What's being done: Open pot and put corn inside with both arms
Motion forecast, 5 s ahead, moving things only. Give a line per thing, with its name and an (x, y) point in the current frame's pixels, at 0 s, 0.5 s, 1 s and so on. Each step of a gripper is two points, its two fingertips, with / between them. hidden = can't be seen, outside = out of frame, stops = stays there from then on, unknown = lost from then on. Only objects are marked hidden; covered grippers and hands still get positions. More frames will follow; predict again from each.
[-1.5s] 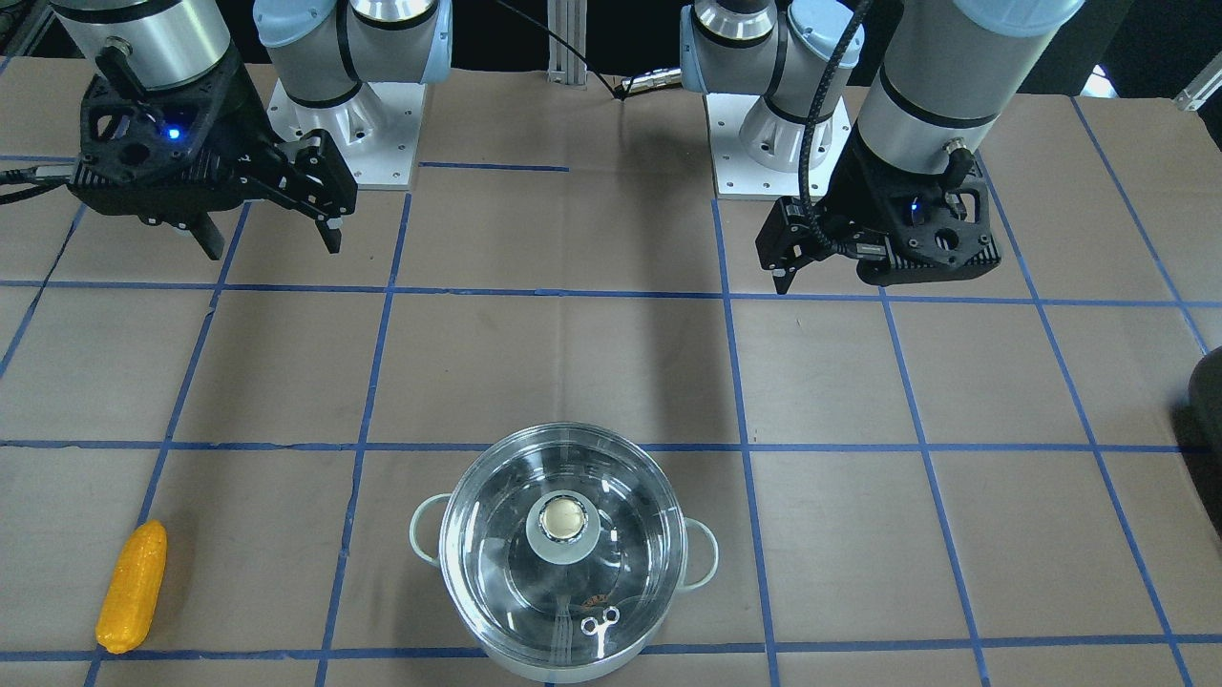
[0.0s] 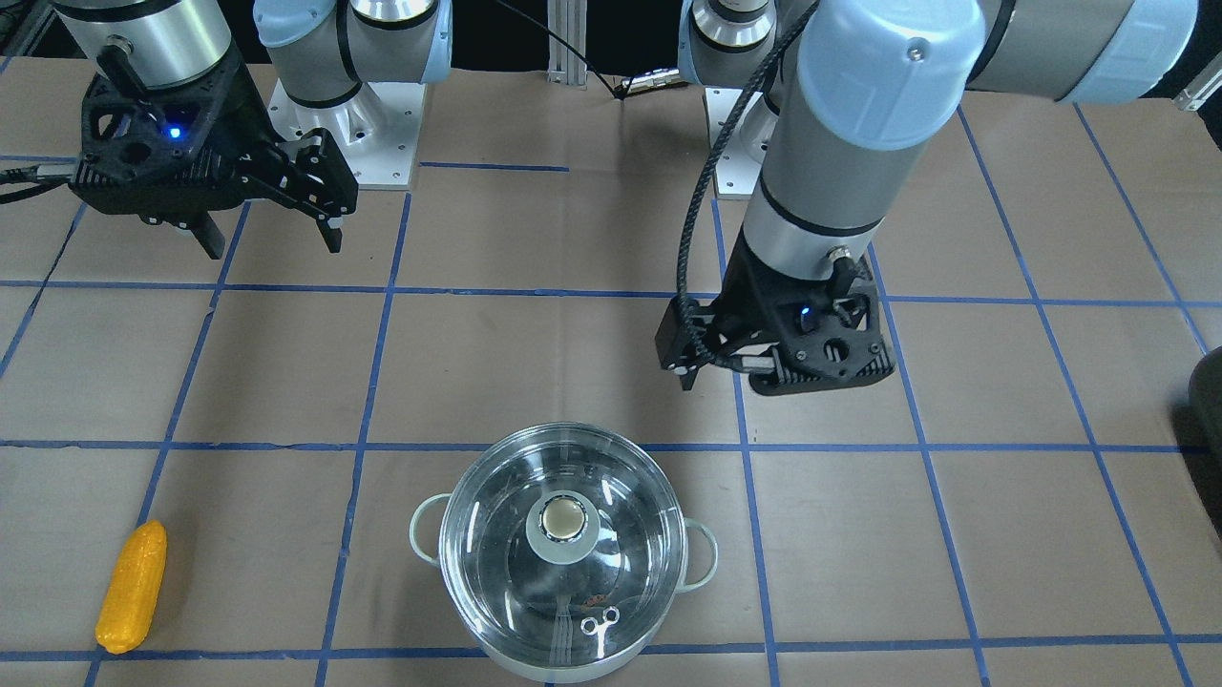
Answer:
glass pot lid: (563, 546) (563, 546) (563, 546) (563, 546) (579, 544) (665, 531) (752, 519) (792, 530) (821, 546) (850, 561) (855, 564)
yellow corn cob: (132, 586) (132, 586) (132, 586) (132, 586) (132, 586) (132, 586) (132, 586) (132, 586) (132, 586) (132, 586) (166, 581)
robot's left gripper: (782, 371)/(687, 382) (661, 494)/(567, 503) (618, 505)/(527, 517) (612, 515)/(522, 527) (603, 523)/(522, 533) (596, 507)/(546, 512) (751, 490)/(699, 491) (887, 528)/(843, 531) (877, 556)/(838, 558) (885, 552)/(849, 556) (912, 524)/(845, 530)
robot's right gripper: (333, 247)/(225, 252) (333, 247)/(224, 253) (332, 248)/(224, 253) (332, 248)/(224, 253) (333, 247)/(224, 253) (332, 247)/(224, 253) (332, 247)/(224, 253) (306, 249)/(195, 252) (143, 347)/(32, 345) (111, 520)/(23, 523) (160, 572)/(96, 575)

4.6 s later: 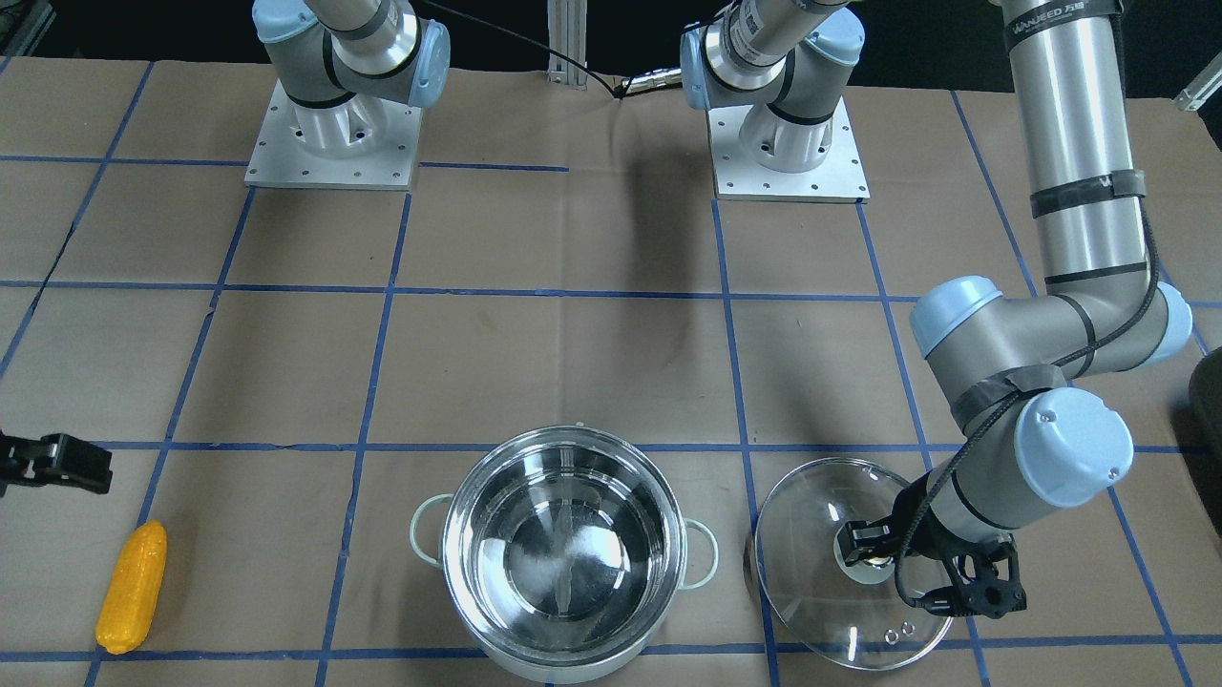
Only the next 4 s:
yellow corn cob: (132, 586) (170, 581) (208, 576) (253, 571) (392, 574) (532, 577) (573, 579) stops
robot's left gripper: (887, 552)/(850, 556) (915, 515)/(845, 522) (910, 368)/(826, 371) (888, 301)/(798, 297) (887, 293)/(797, 287) stops
robot's right gripper: (119, 532)/(34, 535) (159, 573)/(104, 575) (146, 574)/(112, 575) (274, 538)/(235, 541) (542, 523)/(507, 531) (585, 549)/(553, 557) (601, 531)/(524, 549) (524, 389)/(422, 403) (365, 227)/(262, 225)

